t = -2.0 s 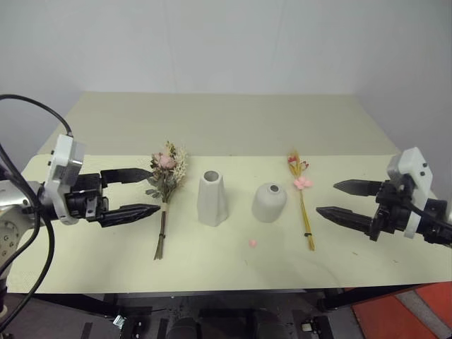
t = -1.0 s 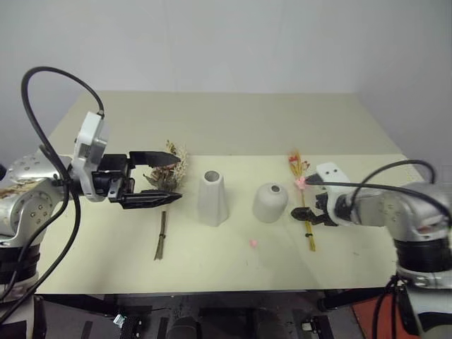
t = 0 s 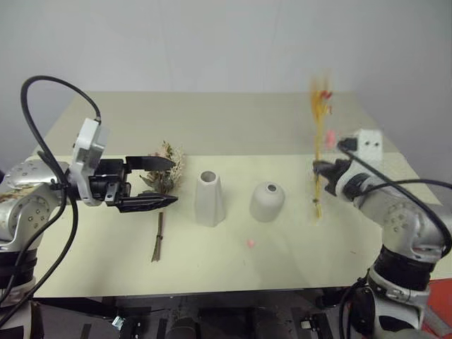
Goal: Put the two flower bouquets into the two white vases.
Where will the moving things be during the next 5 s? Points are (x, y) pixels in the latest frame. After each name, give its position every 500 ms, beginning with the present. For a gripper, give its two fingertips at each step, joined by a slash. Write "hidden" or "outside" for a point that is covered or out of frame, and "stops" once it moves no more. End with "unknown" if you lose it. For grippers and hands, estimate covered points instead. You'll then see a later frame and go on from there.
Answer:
yellow wheat bouquet with small flowers: (321, 134) (307, 93) (287, 77) (282, 82) (281, 92) (279, 94) (279, 92) (275, 96) (270, 96) stops
right gripper: (317, 162)/(313, 166) (300, 137)/(295, 140) (279, 130)/(275, 132) (275, 134)/(270, 136) (275, 141)/(270, 142) (274, 144)/(269, 144) (275, 142)/(270, 142) (272, 146)/(267, 147) (270, 145)/(265, 146) stops

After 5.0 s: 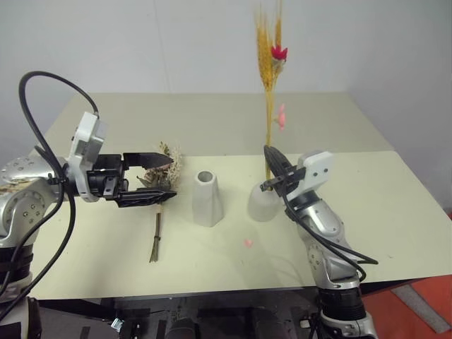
yellow wheat bouquet with small flowers: (270, 97) (282, 97) (281, 97) (281, 97) (280, 98) (276, 110) (279, 120) (281, 122) (285, 121) (285, 121) (291, 122)
pink rose and white flower bouquet: (160, 189) (160, 189) (160, 189) (160, 189) (160, 189) (160, 189) (160, 189) (163, 188) (165, 187) (163, 165) (144, 48)
left gripper: (174, 160)/(177, 193) (173, 161)/(177, 194) (172, 162)/(176, 194) (171, 162)/(175, 194) (170, 162)/(175, 193) (167, 161)/(172, 193) (156, 163)/(163, 193) (139, 181)/(155, 205) (157, 194)/(168, 211) (156, 185)/(158, 191) (154, 92)/(157, 96)
right gripper: (268, 146)/(264, 146) (275, 145)/(270, 145) (276, 147)/(271, 147) (277, 148)/(271, 147) (276, 149)/(270, 148) (273, 154)/(267, 155) (293, 166)/(269, 176) (304, 182)/(284, 205) (304, 187)/(292, 218) (306, 185)/(295, 219) (311, 182)/(300, 213)

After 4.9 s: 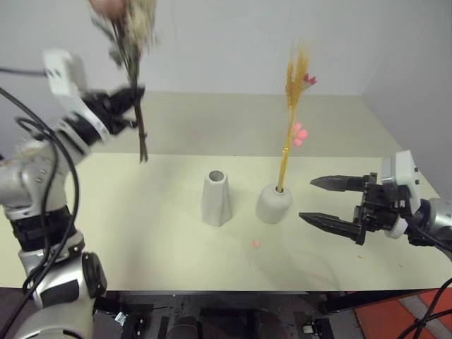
pink rose and white flower bouquet: (130, 46) (202, 55) (215, 52) (225, 49) (225, 48) (234, 63) (230, 77) (227, 80) (227, 86) (211, 123) (217, 124)
left gripper: (142, 87)/(145, 91) (201, 112)/(205, 118) (220, 106)/(223, 111) (227, 104)/(230, 108) (228, 102)/(231, 107) (233, 115)/(236, 120) (228, 129)/(231, 133) (225, 131)/(228, 135) (225, 136)/(228, 140) (192, 156)/(206, 174) (126, 180)/(135, 208)
right gripper: (310, 182)/(299, 214) (316, 182)/(304, 211) (318, 180)/(306, 210) (321, 180)/(308, 210) (322, 181)/(309, 210) (327, 182)/(313, 210) (331, 180)/(315, 208) (332, 176)/(316, 204) (331, 178)/(316, 206) (333, 178)/(317, 206) (335, 190)/(319, 215)

